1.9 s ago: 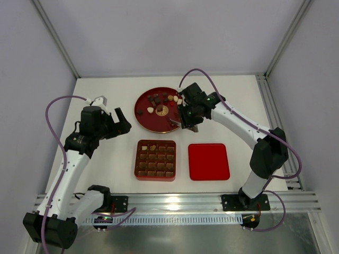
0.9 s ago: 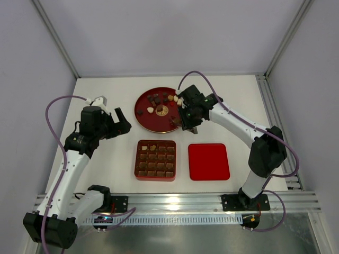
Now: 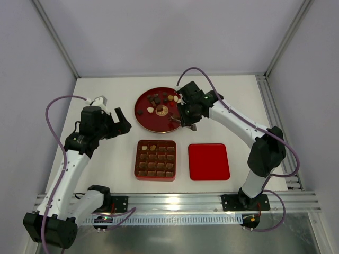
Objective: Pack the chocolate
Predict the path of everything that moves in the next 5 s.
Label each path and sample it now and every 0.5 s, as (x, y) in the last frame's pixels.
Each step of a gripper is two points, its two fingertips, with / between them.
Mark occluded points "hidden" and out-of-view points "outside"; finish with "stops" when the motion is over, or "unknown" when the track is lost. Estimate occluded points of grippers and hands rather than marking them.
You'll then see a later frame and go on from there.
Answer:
metal tongs: (182, 123) (177, 130) (177, 141) (177, 148) (176, 149) (177, 149) (177, 149) (175, 123) (163, 110) stops
tan square chocolate: (174, 119) (164, 123) (161, 133) (161, 140) (161, 142) (161, 144) (161, 148) stops
robot's right gripper: (183, 126)/(187, 124) (179, 129)/(183, 127) (179, 146)/(183, 144) (178, 153)/(182, 150) (177, 153)/(182, 151) (177, 154)/(182, 151) (178, 154)/(183, 151) (176, 125)/(182, 122) (162, 114)/(168, 111) (161, 115)/(167, 113) (161, 118)/(166, 115)

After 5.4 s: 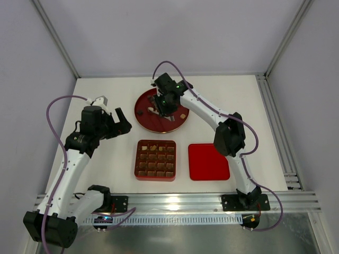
metal tongs: (161, 113) (161, 113) (163, 113) (165, 112) (172, 117) (182, 127) (185, 142) (187, 152) stops
white heart chocolate: (150, 110) (151, 109) (153, 109) (155, 107) (160, 111) (166, 119) (169, 134) (171, 143) stops
robot's right gripper: (161, 117)/(166, 115) (161, 117)/(166, 115) (162, 116)/(166, 115) (165, 114)/(169, 112) (172, 116)/(177, 114) (185, 134)/(189, 132) (190, 153)/(195, 151) (188, 156)/(192, 154) stops

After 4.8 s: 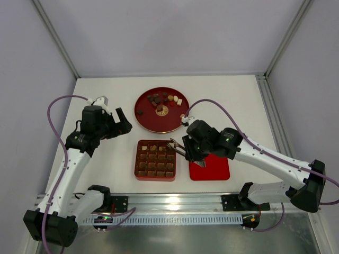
metal tongs: (186, 153) (186, 153) (184, 149) (187, 129) (186, 110) (180, 103) (177, 102) (176, 103) stops
robot's right gripper: (187, 158)/(192, 155) (186, 158)/(192, 155) (185, 156)/(191, 153) (188, 132)/(195, 131) (188, 113)/(194, 112) (179, 107)/(184, 106) (175, 105)/(180, 104) (174, 107)/(179, 105) stops

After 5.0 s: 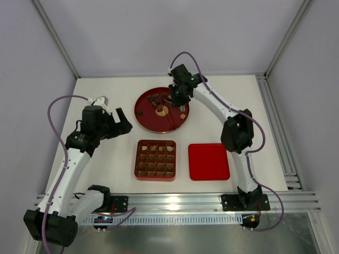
metal tongs: (174, 104) (175, 103) (177, 104) (179, 109) (177, 115) (174, 131) (169, 147) (163, 157) (160, 158) stops
dark round chocolate: (166, 99) (166, 98) (168, 99) (169, 102) (165, 107) (159, 122) (152, 137) (146, 148) (143, 149) stops
robot's right gripper: (173, 107)/(177, 106) (174, 106)/(178, 105) (176, 107)/(180, 106) (178, 112)/(182, 111) (175, 117)/(180, 116) (174, 136)/(179, 134) (172, 154)/(176, 151) (165, 162)/(169, 159) (162, 163)/(166, 160) stops

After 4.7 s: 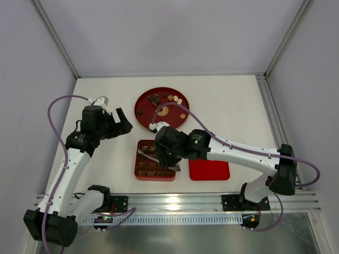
metal tongs: (159, 159) (159, 159) (159, 159) (160, 158) (175, 129) (175, 105) (169, 103) (166, 105) stops
robot's right gripper: (161, 164)/(166, 161) (161, 164)/(166, 161) (160, 164)/(166, 161) (162, 161)/(168, 158) (174, 130)/(180, 128) (173, 108)/(179, 106) (167, 107)/(172, 105) (163, 112)/(168, 110) (163, 113)/(168, 111) (163, 111)/(167, 110) (163, 110)/(167, 108)

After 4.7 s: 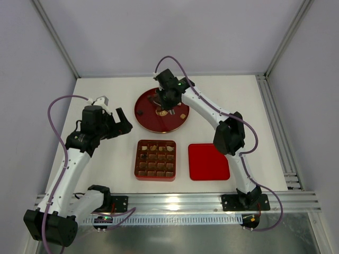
metal tongs: (164, 106) (167, 108) (170, 119) (172, 145) (173, 161) (170, 162) (169, 161) (169, 161) (186, 140) (214, 110) (216, 102)
brown rectangular chocolate: (155, 100) (156, 99) (155, 109) (154, 134) (155, 151) (153, 152) (153, 153) (153, 156) stops
robot's right gripper: (163, 110)/(166, 109) (166, 111)/(170, 110) (171, 123)/(174, 121) (175, 150)/(179, 148) (174, 164)/(177, 162) (171, 164)/(174, 162) (170, 165)/(174, 163) (170, 165)/(174, 163) (181, 147)/(186, 145) (217, 109)/(222, 110) (213, 105)/(221, 107)

